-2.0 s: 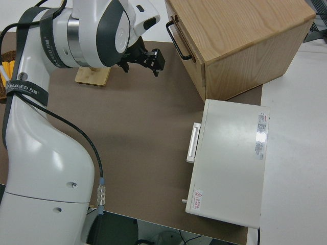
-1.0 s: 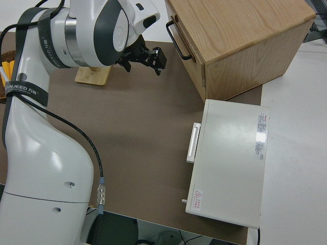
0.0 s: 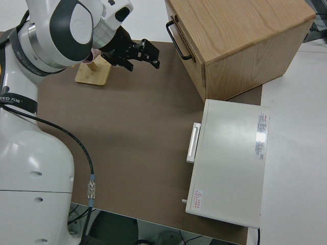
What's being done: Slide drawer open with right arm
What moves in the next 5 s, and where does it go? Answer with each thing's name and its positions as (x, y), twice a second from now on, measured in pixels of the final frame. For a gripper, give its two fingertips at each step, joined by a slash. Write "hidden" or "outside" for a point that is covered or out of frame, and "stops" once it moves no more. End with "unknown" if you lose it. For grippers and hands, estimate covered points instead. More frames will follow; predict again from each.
wooden drawer with black handle: (219, 28) (219, 28) (219, 28) (219, 28) (219, 28) (219, 28) (217, 28) (214, 29) (202, 35) (185, 43) (174, 48)
small green carton: hidden hidden hidden hidden hidden hidden hidden hidden hidden (170, 61) (158, 66)
robot's right gripper: (159, 66)/(134, 69) (155, 54)/(138, 66) (162, 37)/(153, 55) (164, 32)/(164, 51) (169, 31)/(172, 49) (177, 30)/(180, 46) (182, 36)/(182, 40) (179, 37)/(180, 40) (165, 43)/(166, 46) (146, 52)/(148, 55) (134, 59)/(135, 61)

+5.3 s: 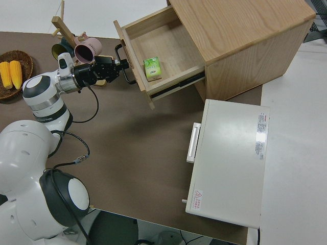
wooden drawer with black handle: (168, 51) (157, 56) stops
small green carton: (152, 69) (142, 74) stops
robot's right gripper: (127, 62)/(128, 65) (115, 68)/(117, 71) (115, 68)/(116, 71) (110, 65)/(116, 76) (103, 64)/(112, 77) (89, 73)/(99, 85) (83, 74)/(88, 86) (86, 73)/(84, 82) (93, 66)/(80, 72) (96, 68)/(75, 68) (119, 74)/(93, 71)

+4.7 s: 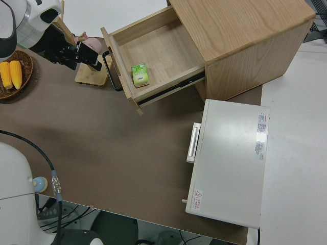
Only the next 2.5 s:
robot's right gripper: (100, 69)/(77, 68) (131, 75)/(104, 72) (154, 75)/(126, 72) (163, 76)/(134, 74) stops

